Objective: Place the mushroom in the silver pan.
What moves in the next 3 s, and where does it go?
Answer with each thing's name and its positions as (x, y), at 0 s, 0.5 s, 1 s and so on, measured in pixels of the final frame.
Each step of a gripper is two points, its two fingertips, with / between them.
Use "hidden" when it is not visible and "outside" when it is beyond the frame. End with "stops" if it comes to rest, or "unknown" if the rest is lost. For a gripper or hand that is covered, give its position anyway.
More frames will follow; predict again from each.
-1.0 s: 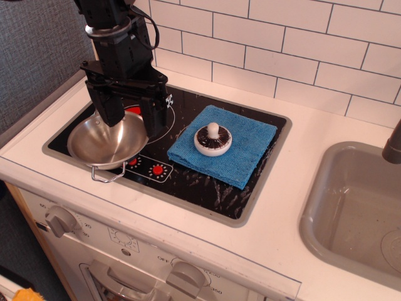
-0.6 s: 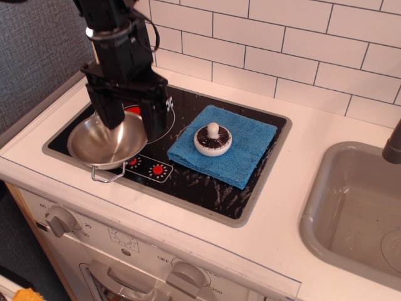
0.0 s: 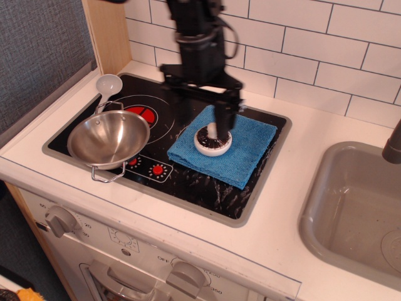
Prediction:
white and brown toy mushroom: (213, 140) (213, 140) (213, 140) (151, 122) (102, 127) (103, 137) (104, 147)
black robot gripper: (183, 124)/(224, 135) (198, 132)/(225, 140) (202, 140)/(214, 144) (139, 123)/(152, 126) (90, 128)/(103, 131) (79, 119)/(108, 127) (68, 110)/(113, 123)

